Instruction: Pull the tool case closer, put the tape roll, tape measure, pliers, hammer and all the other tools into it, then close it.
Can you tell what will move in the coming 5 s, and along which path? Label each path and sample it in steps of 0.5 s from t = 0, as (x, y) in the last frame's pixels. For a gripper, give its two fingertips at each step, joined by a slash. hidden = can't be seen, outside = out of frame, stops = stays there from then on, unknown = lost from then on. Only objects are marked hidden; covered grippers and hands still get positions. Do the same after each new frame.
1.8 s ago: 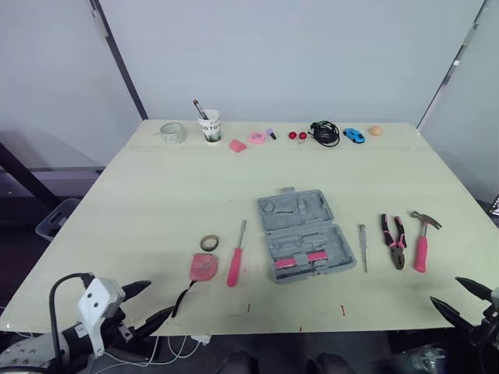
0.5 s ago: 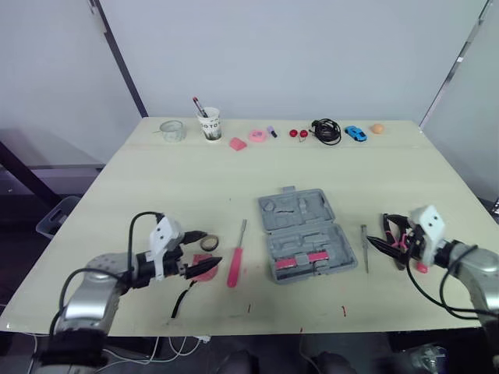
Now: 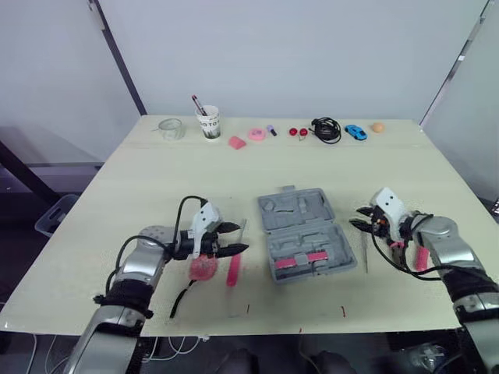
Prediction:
grey plastic tool case: (305, 235) (305, 235) (305, 235) (304, 235) (302, 235) (302, 252) (300, 269) (298, 281) (295, 286) (294, 292) (296, 295)
pink-handled screwdriver: (235, 256) (235, 256) (235, 256) (235, 256) (235, 256) (232, 263) stops
left gripper: (241, 227)/(249, 246) (252, 237)/(253, 239) (258, 237)/(260, 239) (262, 234)/(263, 236) (266, 231)/(267, 234) (264, 246)/(265, 248) (262, 260)/(262, 262) (258, 270)/(259, 273) (255, 276)/(255, 278) (254, 281)/(254, 283) (253, 285)/(253, 287)
right gripper: (356, 210)/(349, 221) (342, 218)/(341, 221) (331, 219)/(330, 221) (330, 221)/(329, 222) (330, 222)/(329, 224) (332, 241)/(331, 243) (333, 259)/(333, 261) (332, 270)/(332, 271) (330, 274)/(330, 276) (329, 279)/(329, 282) (330, 283)/(330, 285)

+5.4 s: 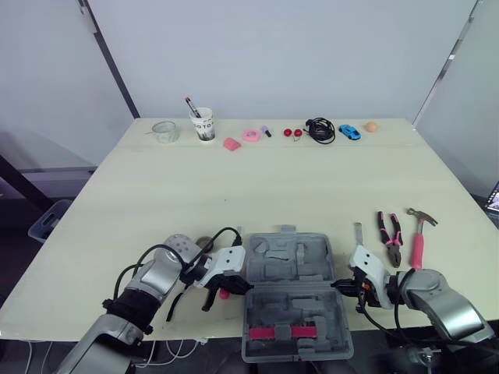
left gripper: (253, 286)/(253, 288) (254, 286)/(254, 288) (254, 286)/(254, 288) (251, 284)/(251, 287) (246, 282)/(246, 285) (242, 280)/(242, 284) (197, 257)/(198, 260) (137, 272)/(160, 283) (140, 266)/(161, 288) (158, 252)/(171, 284) (175, 236)/(172, 262)
right gripper: (330, 284)/(330, 286) (330, 284)/(330, 286) (331, 284)/(331, 286) (337, 282)/(337, 284) (346, 278)/(346, 281) (355, 275)/(354, 278) (399, 265)/(398, 267) (451, 276)/(429, 289) (441, 264)/(417, 284) (416, 245)/(396, 270) (380, 235)/(366, 265)

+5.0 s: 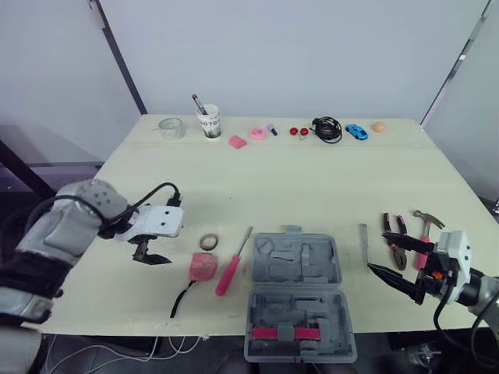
left gripper: (175, 236)/(172, 262) (197, 227)/(188, 249) (211, 228)/(197, 247) (218, 234)/(203, 250) (218, 236)/(205, 252) (214, 239)/(206, 248) (214, 240)/(207, 247) (214, 240)/(208, 248) (215, 239)/(209, 247) stops
right gripper: (380, 235)/(366, 265) (381, 240)/(366, 268) (382, 241)/(366, 270) (381, 241)/(366, 271) (381, 244)/(366, 274) (381, 244)/(366, 273) (377, 246)/(365, 279) (372, 248)/(364, 287) (369, 246)/(363, 288) stops

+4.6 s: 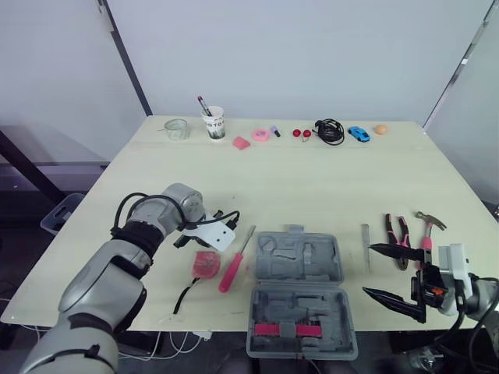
black tape roll: hidden hidden hidden (225, 232) (258, 237) (269, 242) (266, 240) (265, 242) stops
left gripper: (215, 239)/(209, 247) (216, 236)/(210, 243) (216, 232)/(210, 240) (232, 231)/(226, 239) (264, 236)/(259, 245) (275, 242)/(269, 251) (271, 240)/(264, 248) (272, 241)/(264, 251) (276, 241)/(263, 256) (280, 233)/(264, 252) (282, 222)/(279, 240)

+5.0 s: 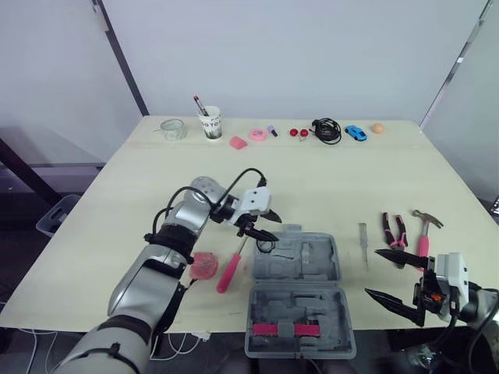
pink tape measure: (203, 266) (203, 266) (203, 266) (203, 266) (203, 266) (203, 266) (203, 266) (203, 266) (203, 272) (203, 280) (202, 289)
left gripper: (282, 222)/(279, 240) (276, 228)/(276, 234) (275, 235)/(275, 240) (274, 242)/(274, 247) (223, 250)/(233, 260) (172, 259)/(192, 274) (145, 276)/(171, 292) (165, 284)/(192, 299) (185, 291)/(207, 303) (192, 304)/(206, 311) (199, 317)/(205, 320)
right gripper: (374, 252)/(364, 289) (370, 251)/(360, 289) (369, 251)/(357, 288) (367, 251)/(355, 288) (398, 256)/(380, 285) (428, 262)/(405, 283) (450, 273)/(426, 292) (429, 268)/(410, 297) (400, 259)/(388, 295) (384, 255)/(375, 294) (367, 251)/(362, 294)

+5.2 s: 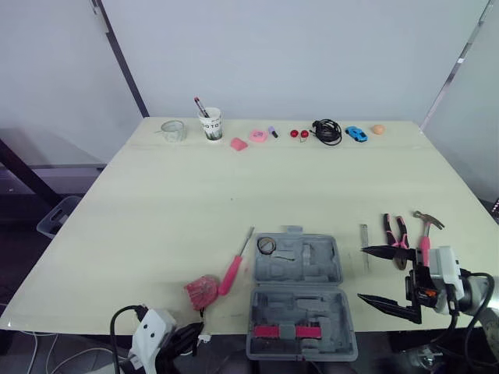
pink tape measure: (202, 292) (202, 293) (201, 293) (202, 294) (202, 295) (202, 287) (203, 265) (260, 224) (297, 225) (306, 222) (314, 232)
left gripper: (202, 322)/(204, 323) (200, 304)/(208, 315) (197, 285)/(211, 307) (197, 276)/(215, 304) (202, 279)/(219, 307) (204, 272)/(218, 299) (208, 249)/(215, 278) (271, 210)/(269, 240) (308, 213)/(305, 243) (317, 209)/(313, 239) (313, 210)/(310, 248)
right gripper: (360, 249)/(357, 294) (360, 248)/(356, 293) (359, 248)/(354, 291) (358, 247)/(352, 291) (356, 248)/(350, 291) (355, 246)/(348, 288) (352, 242)/(346, 282) (334, 233)/(323, 256) (302, 227)/(306, 232) (302, 223)/(308, 228) (311, 232)/(316, 238)

